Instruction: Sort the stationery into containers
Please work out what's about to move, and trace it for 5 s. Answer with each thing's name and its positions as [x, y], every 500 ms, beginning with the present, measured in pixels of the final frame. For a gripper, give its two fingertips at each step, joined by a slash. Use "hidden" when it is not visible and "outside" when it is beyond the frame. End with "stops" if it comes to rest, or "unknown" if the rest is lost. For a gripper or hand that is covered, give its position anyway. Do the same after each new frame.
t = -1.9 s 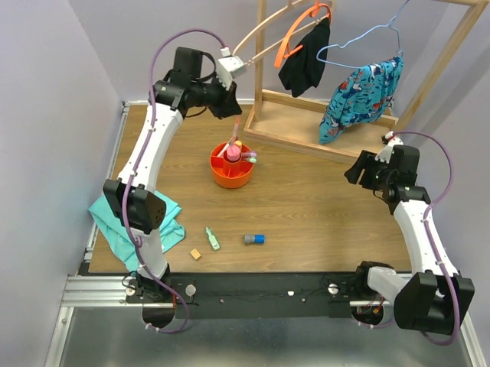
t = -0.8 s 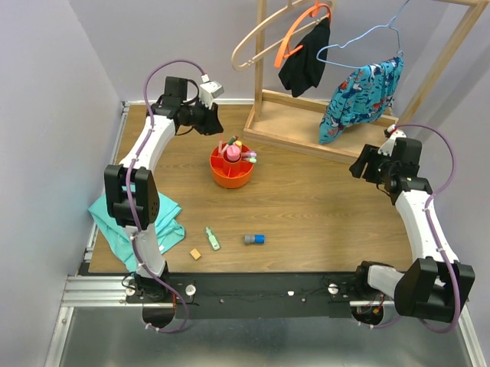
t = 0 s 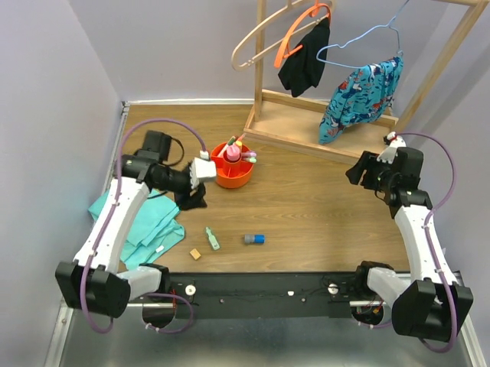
light green highlighter: [212, 239] [212, 239] [212, 239] [212, 239] [212, 239] [213, 236] [214, 230] [215, 196] [216, 162] [217, 147] [217, 151]
robot's left gripper: [206, 189]/[208, 205] [214, 227]/[209, 241] [210, 219]/[221, 224] [197, 234]/[220, 233] [204, 237]/[219, 233] [208, 236]/[216, 234] [213, 224]/[218, 224] [214, 193]/[219, 194] [212, 137]/[217, 138] [214, 138]/[219, 139] [213, 145]/[219, 146]

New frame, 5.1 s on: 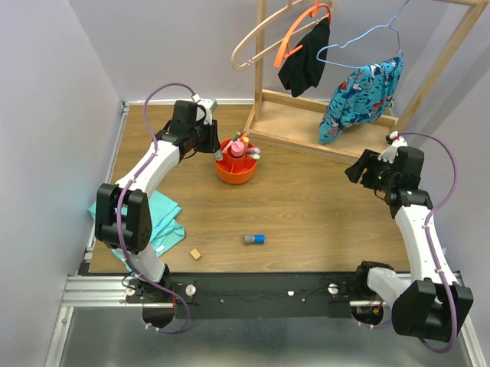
light green highlighter: [217, 151] [220, 160] hidden [221, 165] stops
small tan eraser: [195, 254] [195, 254] [195, 254] [195, 254] hidden hidden hidden hidden hidden hidden [224, 166]
robot's left gripper: [213, 145]/[219, 146] [210, 147]/[219, 150] [193, 200]/[192, 214] [202, 238]/[193, 251] [203, 245]/[194, 256] [201, 248]/[193, 258] [203, 243]/[199, 249] [231, 159]/[231, 165] [227, 139]/[229, 144] [218, 147]/[222, 150] [219, 155]/[225, 159]

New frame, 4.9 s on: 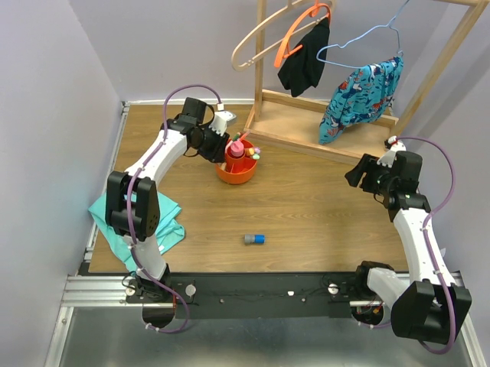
blue and grey cylinder: [254, 239] [254, 239] [254, 239] [254, 239] [254, 239] [254, 239] [253, 205] [252, 170] [252, 155] [252, 158] [248, 163]
robot's left gripper: [219, 156]/[224, 160] [215, 149]/[223, 157] [256, 196]/[255, 214] [255, 219]/[254, 237] [263, 230]/[262, 245] [260, 236]/[261, 244] [273, 175]/[275, 182] [257, 153]/[260, 159] [257, 153]/[259, 159] [256, 153]/[258, 161] [255, 146]/[259, 161]
robot's right gripper: [347, 174]/[362, 178] [347, 174]/[363, 178] [346, 175]/[363, 179] [346, 175]/[364, 178] [345, 175]/[363, 178] [344, 176]/[362, 180] [344, 177]/[361, 180] [350, 166]/[368, 169] [357, 163]/[376, 166] stops

